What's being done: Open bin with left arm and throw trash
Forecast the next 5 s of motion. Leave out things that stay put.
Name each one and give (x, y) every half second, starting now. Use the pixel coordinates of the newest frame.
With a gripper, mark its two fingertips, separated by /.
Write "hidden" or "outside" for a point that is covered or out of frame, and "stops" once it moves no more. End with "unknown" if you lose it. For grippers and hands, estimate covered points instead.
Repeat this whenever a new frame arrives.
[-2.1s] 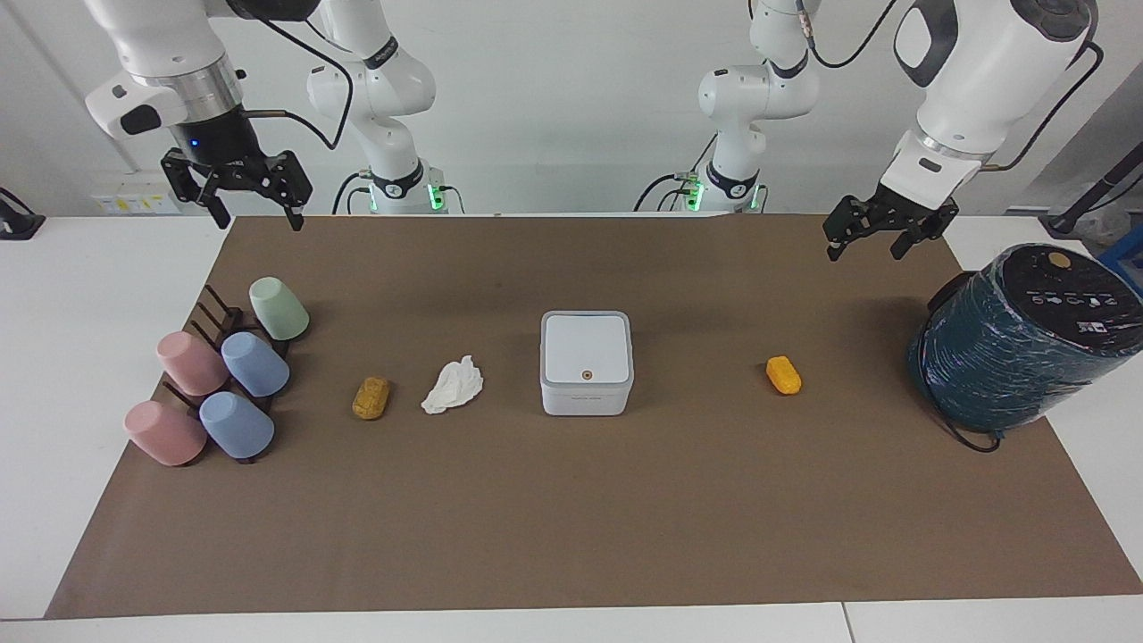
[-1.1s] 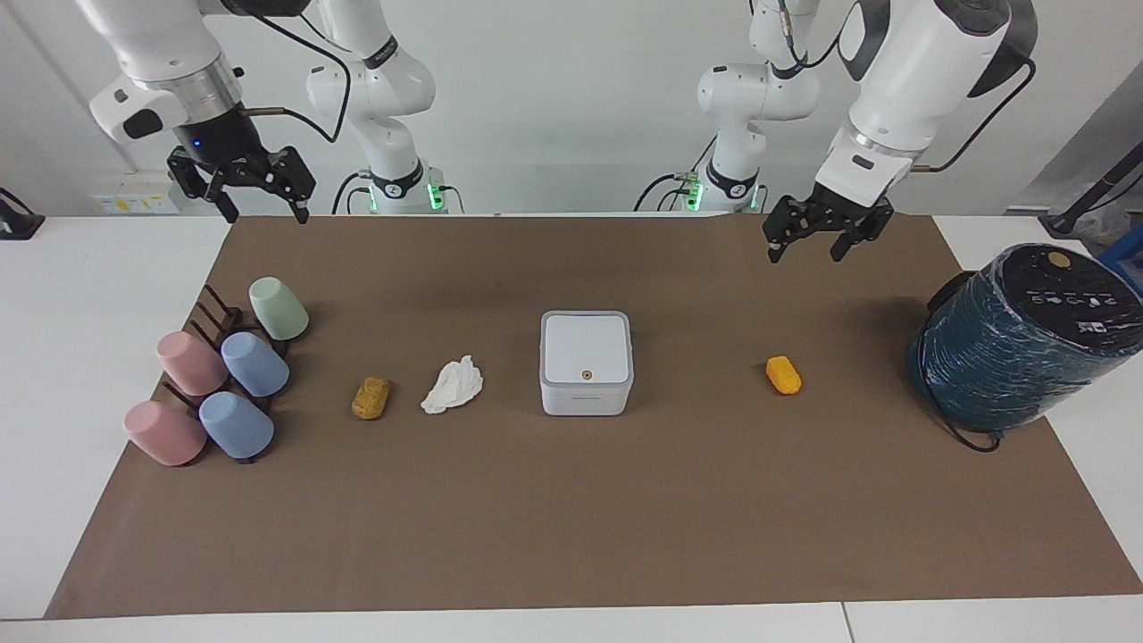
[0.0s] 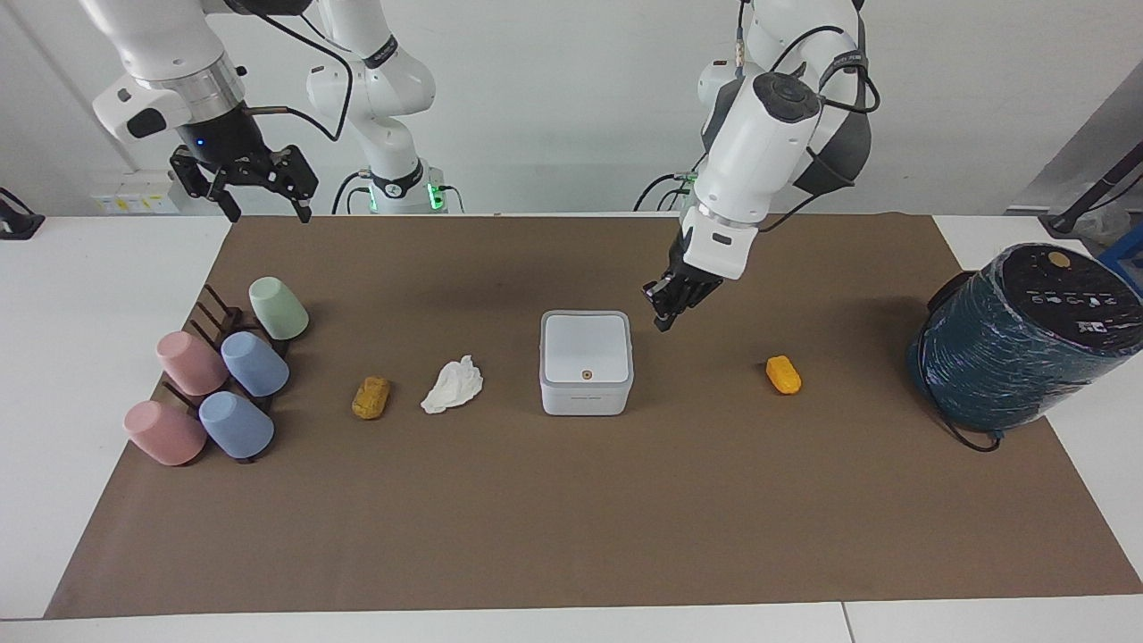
robot's left gripper: (661, 329)/(662, 329) (635, 339)/(635, 338) (603, 355)/(604, 355) (588, 350)/(588, 350) (575, 355)/(575, 354) (575, 358)/(575, 358) (588, 350)/(588, 350) (651, 325)/(652, 325) (718, 316)/(718, 316) (795, 336)/(824, 330) (795, 360)/(831, 354)
robot's right gripper: (238, 218)/(304, 219) (240, 218)/(306, 219) (241, 219)/(307, 219) (261, 258)/(325, 257) (310, 315)/(372, 312) (340, 389)/(396, 389) (351, 398)/(403, 399) (355, 399)/(407, 401) (410, 391)/(461, 389) (433, 393)/(467, 391) (445, 391)/(447, 391)

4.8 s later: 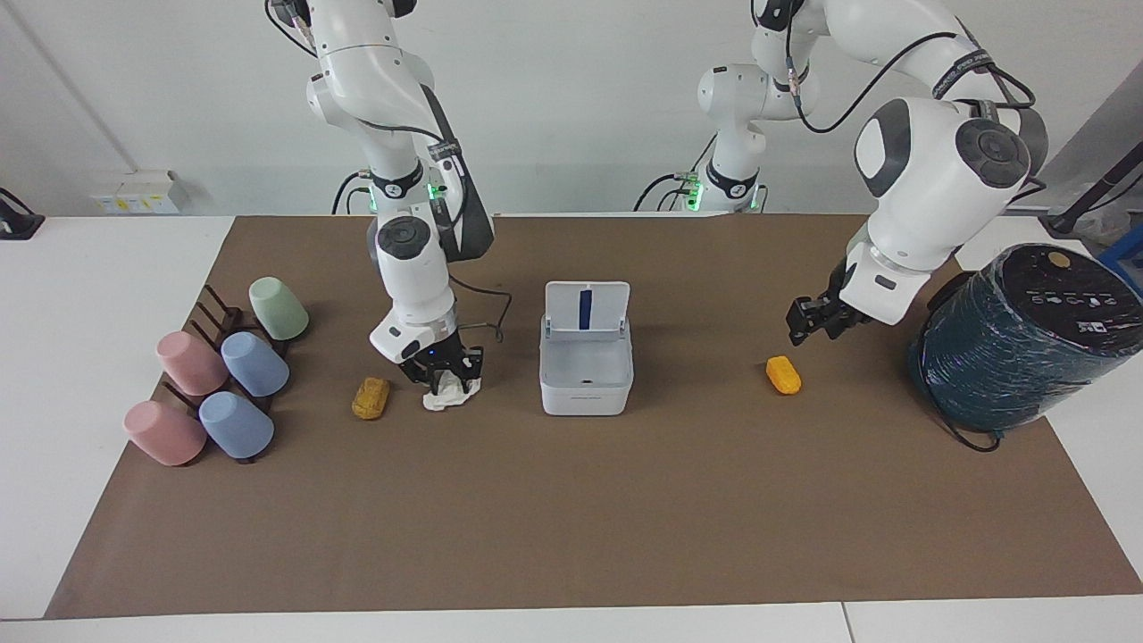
crumpled white tissue: (452, 386) (442, 379) (548, 357) (588, 352) (581, 363) (570, 363) (575, 371) stops
golden-brown nugget: (371, 397) (371, 397) (371, 397) (371, 397) (371, 397) (371, 397) (371, 397) (371, 397) (370, 400) (365, 398) (405, 377)
bright orange nugget: (782, 373) (782, 373) (782, 373) (782, 373) (784, 377) (786, 379) (744, 369) (647, 359) (615, 352) (600, 363) (595, 368)
robot's left gripper: (797, 354)/(834, 348) (794, 361)/(828, 355) (782, 368)/(815, 362) (776, 375)/(807, 369) (775, 383)/(799, 378) (780, 386)/(799, 382) (734, 374)/(753, 367) (632, 365)/(651, 356) (597, 359)/(620, 349) (597, 355)/(635, 337) (716, 329)/(757, 312)
robot's right gripper: (444, 394)/(456, 394) (447, 376)/(449, 376) (554, 358)/(556, 358) (590, 357)/(592, 357) (584, 353)/(604, 356) (531, 356)/(580, 360) (383, 397)/(441, 399) (344, 396)/(396, 398) (338, 396)/(387, 399) (359, 398)/(382, 399) (375, 377)/(400, 378)

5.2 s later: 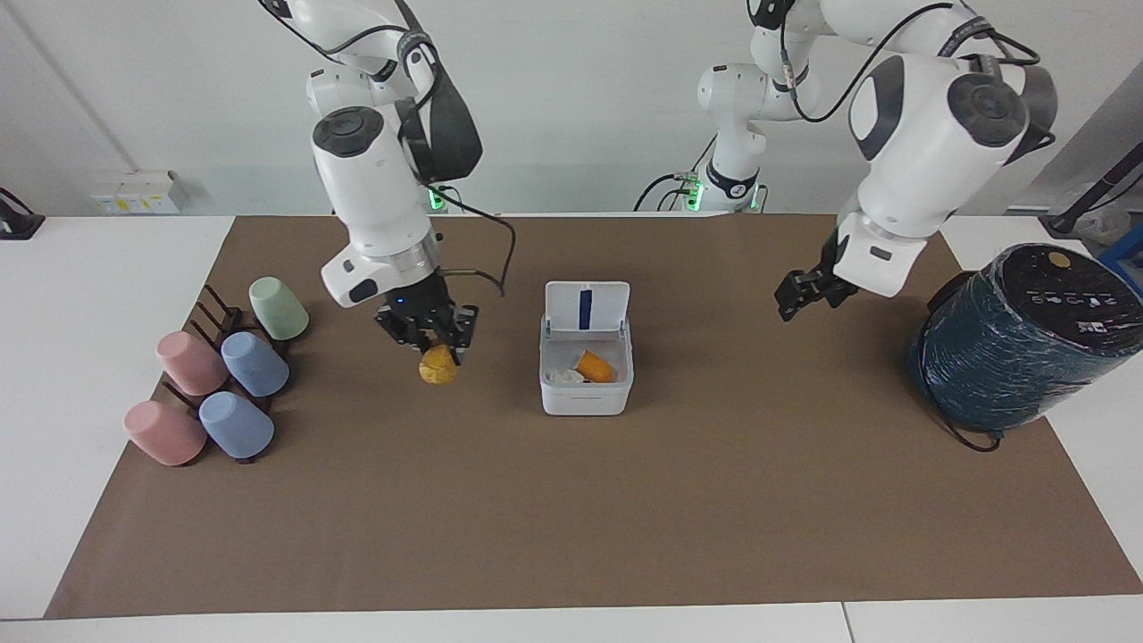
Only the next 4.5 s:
golden-brown nugget: (438, 363) (564, 348) (578, 358) (582, 360) (582, 366) hidden hidden hidden hidden hidden
robot's left gripper: (785, 315)/(829, 302) (843, 257)/(893, 250) (821, 254)/(872, 247) (821, 247)/(877, 241) (830, 249)/(889, 244) (830, 250)/(890, 245) (832, 251)/(892, 245) stops
robot's right gripper: (427, 362)/(453, 363) (559, 344)/(581, 348) (575, 354)/(596, 358) (563, 347)/(611, 356) (469, 374)/(527, 378) (335, 328)/(401, 332) (237, 245)/(305, 248) (210, 236)/(279, 237) (217, 232)/(285, 234) (230, 231)/(297, 232)

